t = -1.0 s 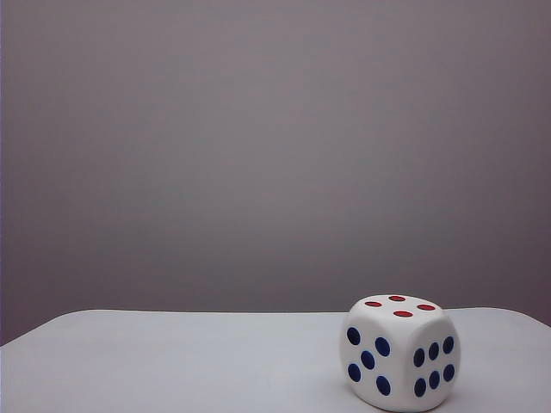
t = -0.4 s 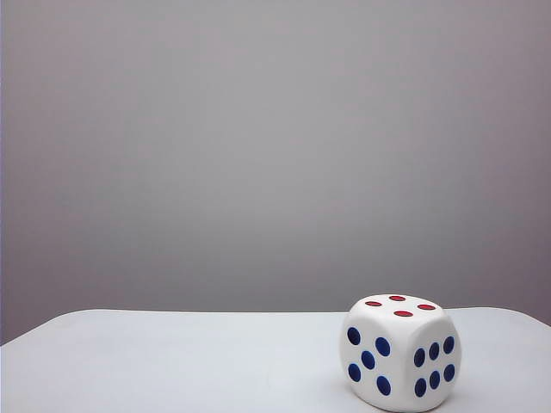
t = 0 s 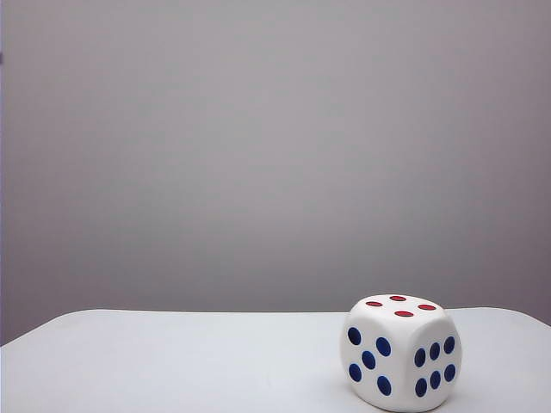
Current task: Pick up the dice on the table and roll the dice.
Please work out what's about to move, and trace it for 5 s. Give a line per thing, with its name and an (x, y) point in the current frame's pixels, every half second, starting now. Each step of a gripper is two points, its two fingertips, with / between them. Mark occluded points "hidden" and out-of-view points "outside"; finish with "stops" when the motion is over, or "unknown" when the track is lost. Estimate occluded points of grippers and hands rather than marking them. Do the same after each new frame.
white die with blue and red pips: (400, 353) (400, 353) (400, 353) (400, 353) (361, 282) (320, 223) (372, 280) (392, 301) (395, 303) stops
robot's left gripper: (0, 67)/(0, 67) (78, 88)/(78, 88) (128, 132)/(128, 132) (169, 152)/(169, 152) (172, 146)/(172, 146) (175, 135)/(175, 135) (177, 131)/(177, 131) (176, 131)/(176, 131) (175, 132)/(175, 132) (85, 63)/(85, 63) outside
robot's right gripper: outside (476, 143)/(478, 144) (390, 249)/(439, 269) (382, 305)/(431, 330) (385, 290)/(388, 292) (323, 158)/(331, 178) outside (405, 83)/(429, 100) (461, 102)/(462, 103) (539, 19)/(540, 19) outside

